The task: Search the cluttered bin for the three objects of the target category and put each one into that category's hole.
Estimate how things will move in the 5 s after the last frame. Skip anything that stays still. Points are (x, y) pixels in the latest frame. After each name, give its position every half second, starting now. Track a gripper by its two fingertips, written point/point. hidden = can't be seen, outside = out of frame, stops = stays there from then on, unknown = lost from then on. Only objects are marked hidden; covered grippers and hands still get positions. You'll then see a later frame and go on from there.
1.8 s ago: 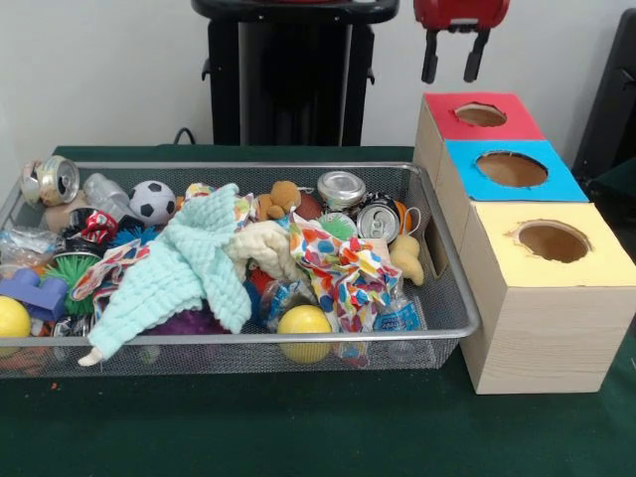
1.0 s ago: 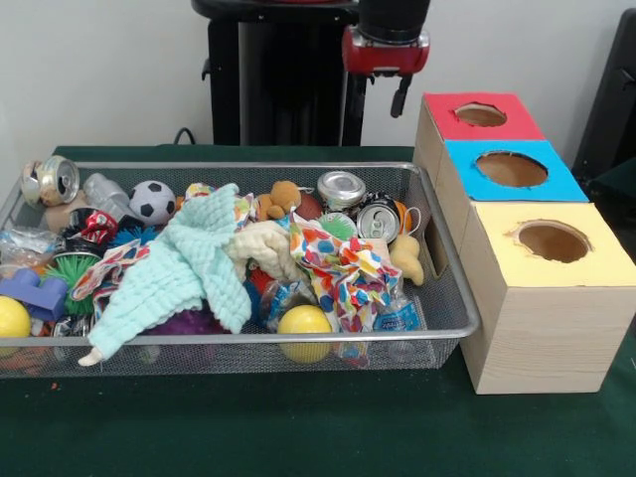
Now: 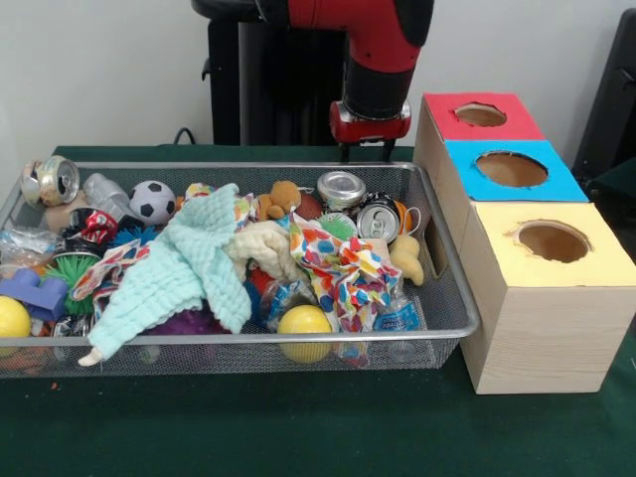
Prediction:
crushed plastic bottle with blue label: (396, 318) (396, 318) (396, 318) (396, 318) (396, 318) (396, 318) (396, 318) (396, 318) (396, 318) (396, 318) (409, 315)
light green spiky ball: (335, 236) (335, 236) (335, 236) (335, 236) (335, 236) (335, 236) (335, 236) (335, 236) (335, 236) (334, 236) (340, 249)
wooden block: (370, 262) (370, 262) (370, 262) (370, 262) (370, 262) (370, 262) (370, 262) (370, 262) (370, 262) (370, 263) (369, 287)
gripper: (373, 173)/(346, 176) (367, 191)/(341, 195) (360, 189)/(334, 193) (357, 187)/(331, 190) (359, 184)/(333, 188) (363, 169)/(336, 172) (366, 154)/(339, 157) (371, 146)/(342, 148) (378, 159)/(348, 160) (390, 211)/(361, 213) (399, 265)/(369, 268)

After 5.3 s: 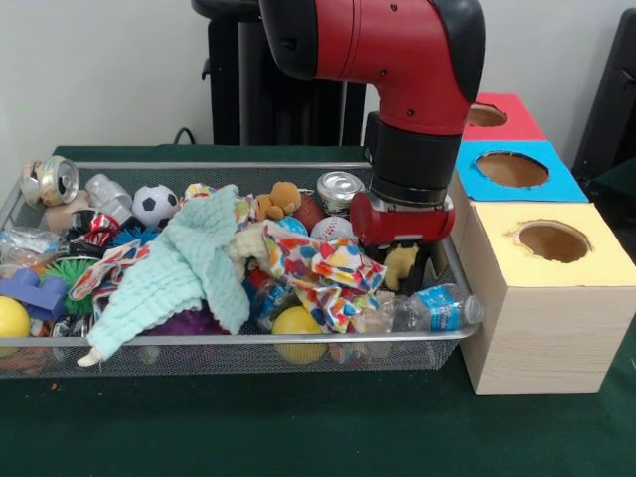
light green spiky ball: (352, 267) (360, 279) (360, 279) (360, 279) (359, 274) stops
wooden block: (369, 320) (372, 336) stops
gripper: (402, 293)/(371, 296) (402, 314)/(370, 317) (403, 314)/(370, 317) (402, 311)/(370, 314) (396, 277)/(364, 280) (396, 247)/(365, 249) (405, 251)/(373, 254) (437, 238)/(402, 239) (454, 209)/(416, 206) (464, 204)/(425, 198) (453, 234)/(413, 228)

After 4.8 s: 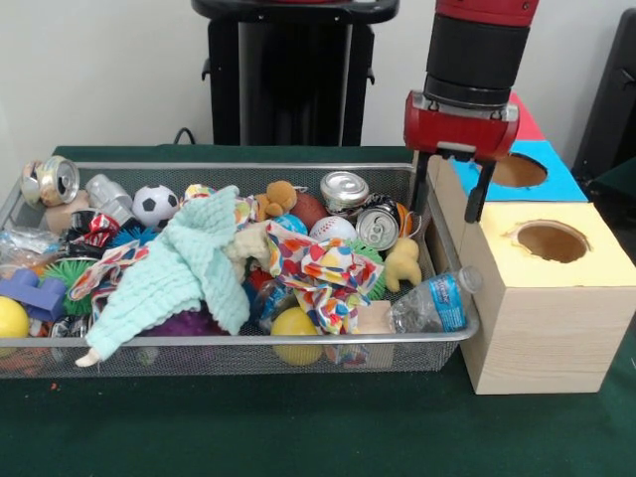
gripper: (459, 217)/(419, 211) (440, 248)/(401, 241) (432, 252)/(394, 246) (435, 253)/(396, 247) (453, 253)/(413, 247) (463, 250)/(422, 243) (458, 268)/(418, 262) (452, 278)/(413, 271) (448, 281)/(410, 275) (452, 279)/(413, 273) (464, 262)/(424, 256)

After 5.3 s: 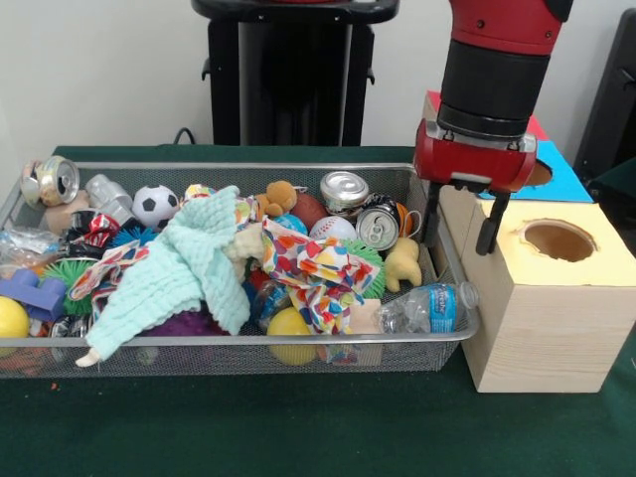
crushed plastic bottle with blue label: (425, 309) (425, 309) (425, 309) (425, 309) (425, 309) (425, 309) (425, 309) (425, 309) (425, 309) (417, 307) (408, 306)
colorful polka-dot wrapper: (318, 275) (318, 275) (318, 275) (318, 275) (318, 275) (318, 275) (318, 275) (318, 275) (318, 275) (311, 274) (302, 273)
wooden block: (360, 331) (360, 331) (360, 331) (360, 331) (360, 331) (360, 331) (360, 331) (360, 331) (360, 331) (352, 329) (343, 328)
gripper: (469, 252)/(429, 246) (464, 257)/(423, 250) (463, 262)/(423, 256) (463, 266)/(423, 260) (466, 269)/(426, 262) (467, 269)/(426, 263) (468, 280)/(427, 274) (468, 291)/(427, 285) (467, 291)/(426, 284) (458, 296)/(418, 289) (453, 297)/(414, 290)

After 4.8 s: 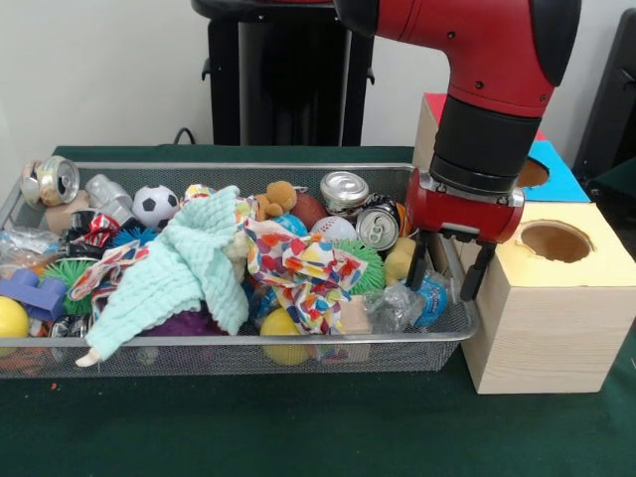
crushed plastic bottle with blue label: (409, 305) (405, 307) (403, 307) (401, 307) (399, 307) (398, 309) (387, 316) (375, 313) (370, 313) (369, 311) (369, 289)
yellow ball: (286, 336) (281, 336) (280, 336) (278, 336) (276, 336) (273, 336) (259, 336) (245, 337) stops
wooden block: (346, 328) (340, 328) (339, 328) (337, 328) (335, 328) (331, 328) (319, 328) (312, 323) stops
gripper: (454, 297)/(415, 290) (449, 300)/(410, 293) (446, 298)/(409, 290) (444, 297)/(407, 288) (442, 297)/(406, 288) (441, 301)/(405, 291) (426, 328)/(389, 317) (397, 346)/(364, 337) (365, 342)/(365, 342) (365, 341)/(365, 341) (367, 305)/(367, 305)

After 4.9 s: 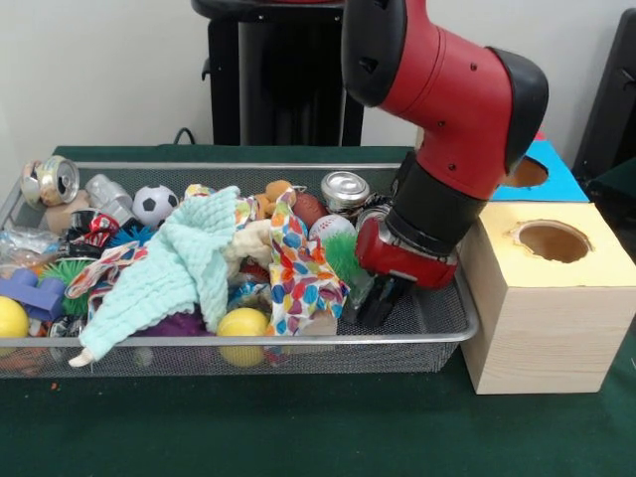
crushed plastic bottle with blue label: (368, 293) (375, 271) (400, 303) (395, 314) stops
light green spiky ball: (345, 259) (348, 281) (352, 274) (352, 269) (352, 268) (352, 268) (352, 268) (352, 268) (353, 270) (361, 273) (361, 273)
gripper: (364, 323)/(364, 323) (383, 233)/(383, 233) (399, 195)/(399, 195) (408, 208)/(405, 207) (420, 260)/(386, 253) (422, 283)/(388, 278) (425, 267)/(394, 271) (392, 247)/(371, 260) (354, 268)/(339, 284) (379, 278)/(365, 296) (388, 266)/(376, 283)

